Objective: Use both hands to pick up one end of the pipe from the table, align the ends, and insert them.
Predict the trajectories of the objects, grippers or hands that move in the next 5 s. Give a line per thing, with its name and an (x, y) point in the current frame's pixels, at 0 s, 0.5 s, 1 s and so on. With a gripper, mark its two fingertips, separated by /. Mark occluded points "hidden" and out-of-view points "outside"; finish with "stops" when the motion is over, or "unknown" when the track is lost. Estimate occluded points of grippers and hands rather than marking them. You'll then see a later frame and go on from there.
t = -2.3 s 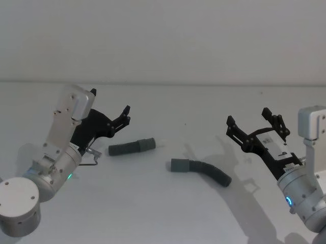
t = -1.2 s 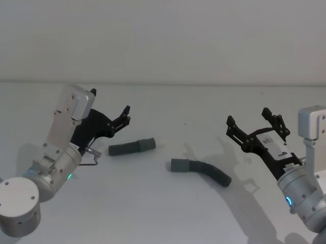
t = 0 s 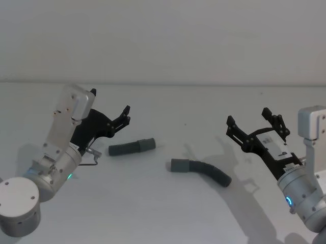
left gripper: (94, 90)/(128, 107) (96, 91)/(129, 108) (98, 92)/(131, 110) (102, 98)/(132, 117) (106, 104)/(134, 124) (115, 115)/(139, 135) (122, 122)/(144, 141) (122, 124)/(143, 145) (121, 127)/(140, 149) (120, 129)/(137, 152) (119, 131)/(136, 153)
right gripper: (229, 117)/(265, 109) (228, 116)/(262, 107) (226, 117)/(258, 106) (218, 125)/(247, 110) (210, 133)/(236, 114) (204, 143)/(227, 121) (200, 155)/(220, 132) (198, 163)/(217, 139) (196, 170)/(214, 145) (195, 175)/(213, 150) (196, 173)/(214, 149)

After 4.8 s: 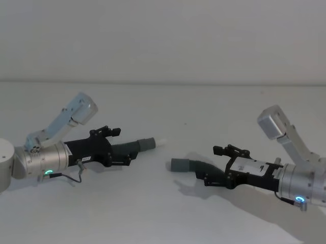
left gripper: (120, 131)/(137, 154) (118, 130)/(135, 151) (123, 134)/(140, 155) (124, 135)/(141, 157) (125, 136)/(142, 158) (126, 138)/(142, 161) stops
right gripper: (196, 174)/(214, 150) (195, 171)/(213, 148) (195, 171)/(213, 149) (195, 173)/(213, 151) (195, 174)/(213, 154) (194, 178)/(212, 157) (193, 181)/(210, 160) (193, 182)/(210, 161) (193, 182)/(211, 162) (194, 181)/(210, 163) (197, 178)/(207, 165)

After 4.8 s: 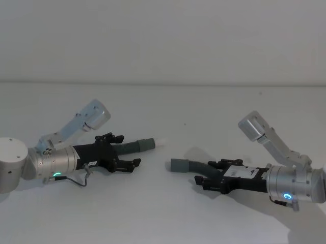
left gripper: (124, 138)/(140, 161) (124, 138)/(140, 161) (124, 139)/(140, 161) (125, 140)/(140, 160) (126, 140)/(139, 159) (126, 141)/(138, 158) (127, 142)/(137, 157) (128, 143)/(137, 156) (128, 144)/(136, 155) stops
right gripper: (196, 179)/(208, 164) (199, 176)/(206, 167) stops

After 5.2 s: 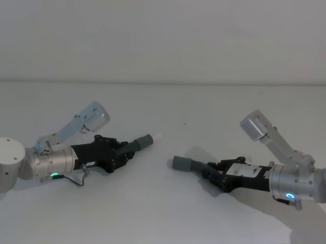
grey hose with white connector: (135, 146) (134, 147) (133, 147) (131, 149) (130, 151) stops
curved grey hose: (202, 170) (206, 161) (210, 153) (208, 151) (204, 151) (200, 151) (198, 151) (194, 152) (192, 153) (191, 155) (191, 156)
left gripper: (128, 144)/(134, 154) (126, 143)/(130, 155) (125, 142)/(127, 156) (123, 143)/(125, 157) (122, 144)/(123, 159) stops
right gripper: (202, 173)/(208, 165) (207, 165)/(213, 156) (212, 157)/(218, 148) (211, 156)/(216, 146) (208, 156)/(212, 145) (204, 156)/(209, 144) (201, 156)/(206, 145) (198, 156)/(202, 145) (195, 158)/(200, 147) (194, 159)/(198, 148) (195, 160)/(199, 150)

